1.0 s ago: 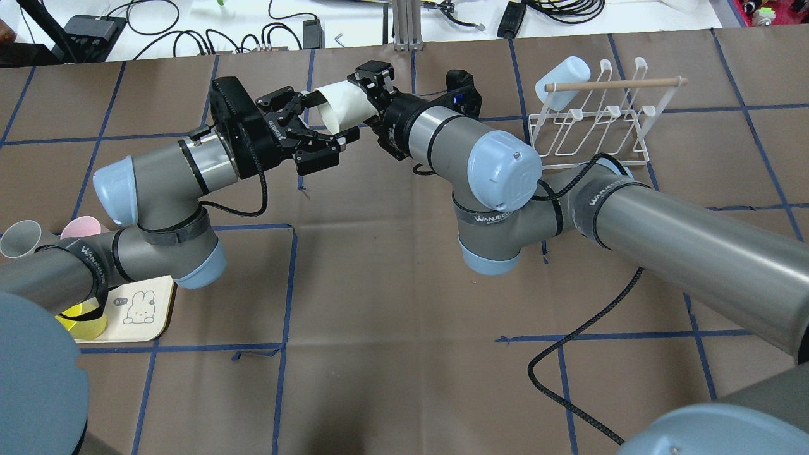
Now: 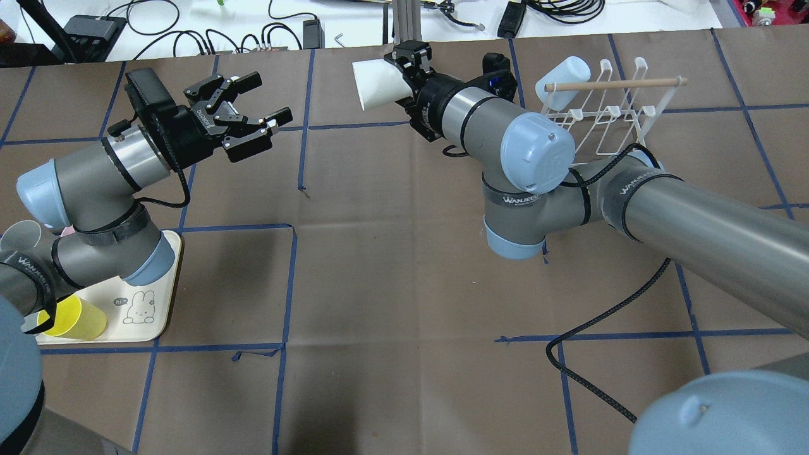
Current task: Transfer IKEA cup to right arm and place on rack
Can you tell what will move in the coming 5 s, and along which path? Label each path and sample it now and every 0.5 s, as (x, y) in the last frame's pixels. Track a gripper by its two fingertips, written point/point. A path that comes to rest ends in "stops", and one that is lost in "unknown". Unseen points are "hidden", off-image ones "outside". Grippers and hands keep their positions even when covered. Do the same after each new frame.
white cup: (380, 83) (438, 54) (519, 33) (617, 23) (660, 17) (662, 25) (658, 31) (654, 43) (647, 58) (637, 75) (631, 84)
robot's left gripper: (262, 78)/(290, 110) (225, 64)/(262, 83) (202, 71)/(246, 77) (194, 103)/(244, 105) (168, 149)/(229, 144) (182, 163)/(245, 158) (183, 143)/(246, 138) stops
robot's right gripper: (391, 58)/(400, 95) (443, 23)/(461, 54) outside/(553, 15) outside outside outside (645, 11)/(684, 3) (638, 31)/(675, 23) (634, 40)/(671, 33) (628, 44)/(678, 34) (625, 57)/(673, 50)

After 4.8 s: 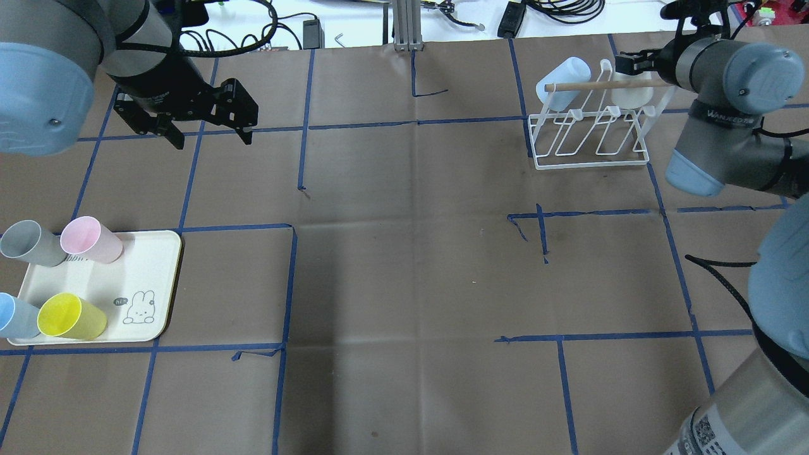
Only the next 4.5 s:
robot's right gripper: (624, 55)/(673, 46) (628, 59)/(677, 54) (638, 54)/(694, 48) (573, 81)/(639, 79) (535, 105)/(604, 101) (543, 138)/(613, 133) (546, 155)/(616, 150) stops

